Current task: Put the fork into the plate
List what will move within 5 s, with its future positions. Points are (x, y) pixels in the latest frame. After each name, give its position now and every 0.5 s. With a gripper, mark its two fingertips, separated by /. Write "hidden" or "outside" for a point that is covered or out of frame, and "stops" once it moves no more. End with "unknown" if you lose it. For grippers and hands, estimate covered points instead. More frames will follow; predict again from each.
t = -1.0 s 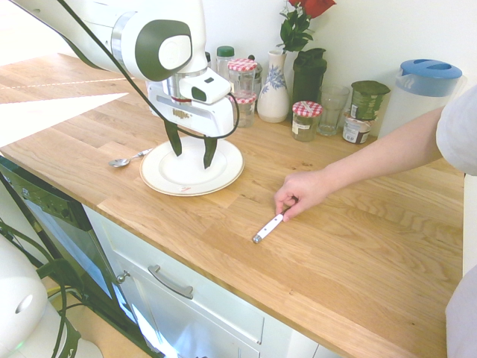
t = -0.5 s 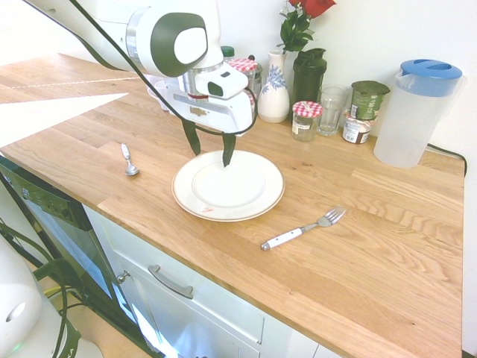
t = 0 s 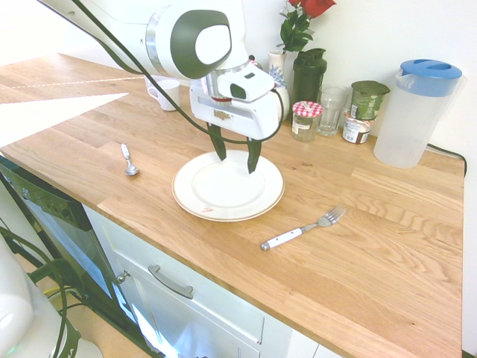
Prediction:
fork with white handle: (303, 230) (303, 230) (303, 230) (303, 230) (303, 230) (303, 230) (303, 230) (303, 232) (303, 220) (298, 194) (245, 158)
gripper: (257, 170)/(230, 158) (292, 190)/(263, 174) (298, 224)/(269, 202) (293, 252)/(266, 225) (306, 255)/(282, 227) (310, 252)/(286, 224) (300, 242)/(288, 227) (295, 236)/(291, 232) (295, 232)/(292, 229) (288, 197)/(285, 195) (238, 158)/(236, 157)

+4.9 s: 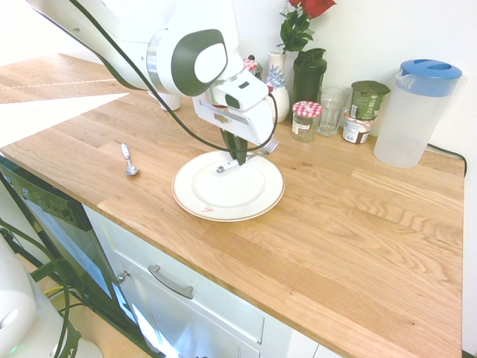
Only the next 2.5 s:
fork with white handle: (247, 157) (230, 162) (233, 186) (230, 192) stops
gripper: (244, 161)/(241, 160) (221, 161)/(218, 160) (226, 187)/(223, 185) (223, 195)/(221, 193) (224, 196)/(220, 194) (232, 198)/(219, 191)

